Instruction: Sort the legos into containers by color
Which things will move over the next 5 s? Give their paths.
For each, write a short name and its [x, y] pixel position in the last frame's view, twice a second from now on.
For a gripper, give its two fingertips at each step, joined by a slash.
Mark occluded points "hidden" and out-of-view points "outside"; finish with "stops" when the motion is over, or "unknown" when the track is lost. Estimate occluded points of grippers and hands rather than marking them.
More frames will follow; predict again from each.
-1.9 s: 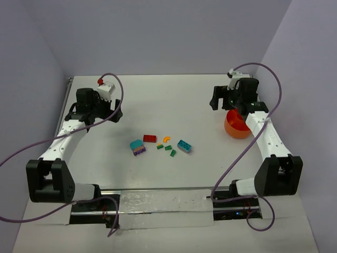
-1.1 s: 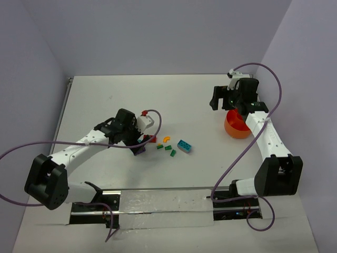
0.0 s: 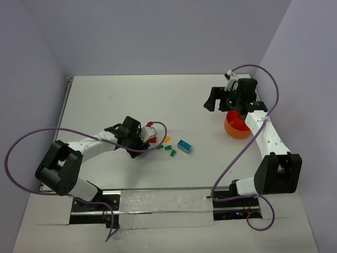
teal rounded lego: [138, 145] [138, 145] [140, 141] [151, 122] [156, 114] [157, 114] [157, 115] [160, 113] [166, 116] [166, 123] [162, 131]
purple and tan lego: [142, 150] [144, 148] hidden [161, 115] hidden hidden hidden [166, 118] [172, 119] [173, 125] [170, 132]
robot's left gripper: [133, 145]/[139, 155] [135, 142]/[143, 154] [138, 138]/[144, 147] [148, 110]/[158, 118] [152, 113]/[162, 120] [151, 112]/[162, 120] [152, 113]/[162, 120] [146, 115]/[159, 124] [151, 118]/[156, 129] [156, 114]/[158, 125] [162, 123]/[161, 134]
robot's right gripper: [204, 105]/[219, 104] [201, 107]/[214, 107] [195, 111]/[207, 112] [172, 101]/[181, 105] [160, 108]/[167, 113] [159, 115]/[162, 119] [159, 116]/[160, 118] [163, 114]/[165, 116] [173, 121]/[175, 118] [170, 131]/[170, 126] [169, 134]/[169, 129]

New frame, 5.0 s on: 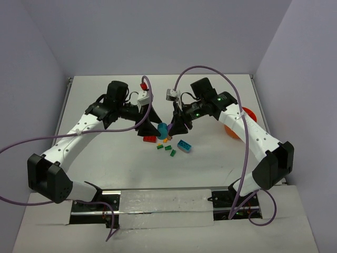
teal rounded lego: [162, 131] [162, 132] [157, 131] [152, 124] [151, 114] [152, 110] [153, 109] [154, 110] [159, 113] [164, 119] [167, 117]
purple and tan lego: [170, 132] [170, 132] [176, 130] [203, 126] hidden hidden hidden hidden hidden [239, 129] hidden
robot's left gripper: [162, 123]/[161, 134] [164, 128]/[164, 133] [161, 128]/[161, 133] [153, 122]/[155, 126] [149, 109]/[153, 112] [151, 105]/[155, 108] [152, 105]/[156, 108] [153, 106]/[157, 109] [154, 106]/[157, 109] [165, 114]/[166, 118] [167, 113]/[167, 116]
robot's right gripper: [169, 134]/[169, 129] [168, 135]/[168, 130] [170, 135]/[170, 130] [200, 126]/[203, 123] [237, 118]/[243, 119] [243, 117]/[250, 119] [240, 124]/[246, 126] [241, 123]/[247, 125] [235, 123]/[248, 127] [194, 113]/[205, 107] [173, 125]/[176, 118]

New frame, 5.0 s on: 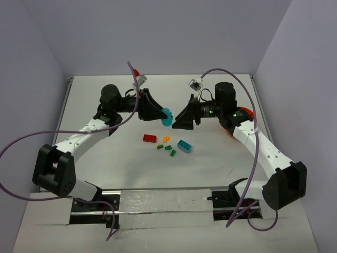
teal rounded lego: [167, 117] [168, 118] [168, 124] [168, 126] [168, 128] [170, 129] [204, 120] [238, 111] [244, 110] [243, 111] [243, 114]
robot's left gripper: [167, 112]/[167, 115] [169, 113]/[168, 116] [170, 120]/[169, 123] [171, 122]/[170, 126] [171, 124]/[170, 128] [171, 121]/[171, 132] [147, 102]/[154, 111] [139, 98]/[150, 106] stops
robot's right gripper: [172, 125]/[175, 119] [169, 119]/[171, 113] [169, 118]/[171, 114] [169, 124]/[171, 119] [169, 125]/[170, 123] [170, 126]/[171, 123] [199, 108]/[202, 106] [243, 105]/[250, 105] [245, 105]/[252, 105] [244, 109]/[250, 108] [243, 111]/[249, 111]

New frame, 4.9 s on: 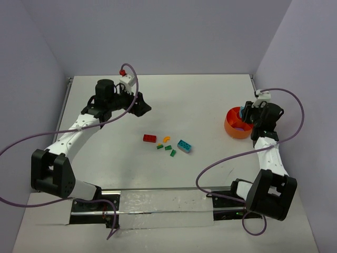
teal rectangular lego: [184, 146] [184, 146] [184, 146] [184, 146] [184, 146] [184, 146] [183, 140] [180, 125] [175, 119] [173, 122] [178, 120]
lavender and tan lego: [185, 149] [185, 149] [185, 149] [185, 149] [185, 149] [185, 149] [183, 143] [177, 127] [171, 120] [168, 124] [167, 126]
robot's left gripper: [139, 100]/[151, 108] [140, 100]/[152, 107] [141, 102]/[151, 109] [125, 97]/[137, 100] [124, 99]/[135, 102] [124, 100]/[135, 102] [124, 100]/[135, 102] [141, 111]/[146, 117] [165, 112]/[165, 121] [169, 116]/[168, 122] [169, 118]/[169, 121]
robot's right gripper: [243, 110]/[249, 110] [240, 111]/[251, 111] [205, 111]/[219, 102] [177, 140]/[186, 130] [177, 147]/[186, 137] [179, 147]/[185, 139] [181, 147]/[184, 142] [182, 107]/[185, 104] [174, 115]/[175, 113] [170, 120]/[170, 118] [170, 120]/[171, 117]

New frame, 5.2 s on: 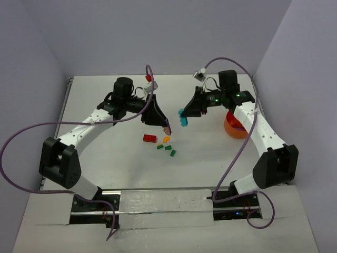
teal rectangular lego: [183, 118] [217, 109] hidden hidden [243, 112] [242, 114] [242, 114] hidden hidden hidden hidden
lavender and tan lego: [167, 127] [166, 121] [169, 112] [169, 111] [170, 111] [171, 110] [172, 111] [169, 108] [166, 97] stops
robot's left gripper: [168, 121]/[168, 124] [166, 113]/[168, 116] [168, 103]/[170, 106] [168, 104]/[171, 107] [169, 103]/[171, 106] [169, 103]/[172, 106] [174, 104]/[175, 107] [165, 98]/[165, 98] [163, 92]/[162, 91] stops
robot's right gripper: [181, 114]/[181, 112] [227, 106]/[232, 105] [243, 101]/[249, 101] [243, 103]/[249, 103] [242, 105]/[248, 105] [235, 107]/[250, 106] [212, 99]/[223, 94] [186, 102]/[190, 101] [175, 99]/[179, 101] [168, 96]/[170, 98] [166, 96]/[167, 97]

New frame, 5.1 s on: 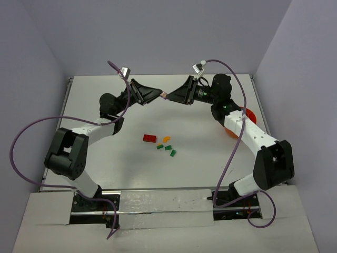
lavender and tan lego: [166, 96] [197, 105] [235, 125] [244, 129] [245, 126] [245, 125] [241, 125] [239, 125] stops
robot's left gripper: [163, 91]/[162, 90] [146, 86]/[155, 86] [132, 90]/[146, 95] [131, 92]/[146, 97] [131, 92]/[145, 98] [131, 92]/[145, 98] [131, 93]/[146, 98] [139, 117]/[144, 129] [145, 127]/[144, 140] [150, 130]/[148, 142] [150, 135]/[149, 140]
robot's right gripper: [166, 96]/[167, 97] [201, 99]/[205, 99] [236, 131]/[242, 130] [241, 130]/[247, 130] [243, 126]/[249, 127] [244, 123]/[250, 124] [239, 122]/[250, 123] [231, 106]/[246, 105] [223, 108]/[237, 107] [223, 110]/[237, 109] [218, 111]/[231, 111]

